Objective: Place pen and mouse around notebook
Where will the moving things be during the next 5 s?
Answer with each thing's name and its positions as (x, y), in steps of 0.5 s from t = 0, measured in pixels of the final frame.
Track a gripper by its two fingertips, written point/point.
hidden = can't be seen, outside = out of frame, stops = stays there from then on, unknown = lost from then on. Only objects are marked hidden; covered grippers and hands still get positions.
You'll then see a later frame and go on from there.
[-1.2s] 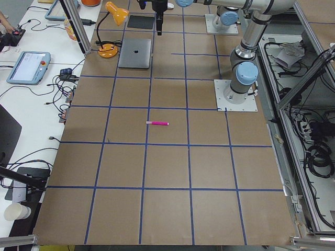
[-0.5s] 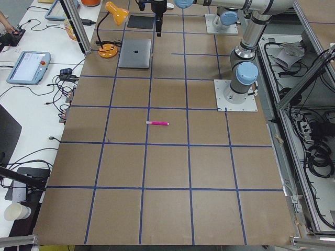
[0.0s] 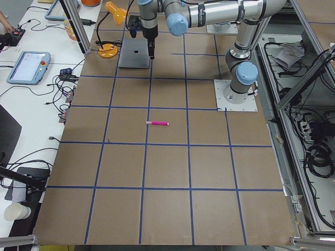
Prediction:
pink pen: (158, 123) (158, 123) (158, 123) (158, 123) (157, 120) (156, 117) (157, 104) (161, 83) (164, 63) (166, 52) (166, 51)
right gripper: (152, 59)/(152, 56) (147, 96)/(147, 93) (151, 113)/(151, 109) (155, 128)/(155, 123) (155, 124)/(155, 120) (154, 120)/(154, 116) (157, 106)/(156, 103) (161, 84)/(159, 83) (166, 63)/(163, 62) (168, 52)/(165, 51) (168, 49)/(162, 47)

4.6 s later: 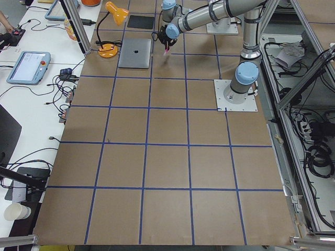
white computer mouse: hidden hidden hidden hidden hidden (136, 11) (137, 15) (138, 19) stops
right gripper: (169, 50)/(165, 49) (167, 49)/(161, 47) (166, 48)/(157, 44) (165, 46)/(155, 40) (162, 41)/(158, 33) (159, 36)/(160, 27) (158, 35)/(162, 25) (159, 36)/(163, 27) (159, 36)/(162, 29) (159, 35)/(161, 31) (160, 35)/(160, 33)
left gripper: outside outside outside outside outside (135, 14)/(135, 9) (135, 17)/(136, 13) (137, 21)/(137, 17) outside outside outside

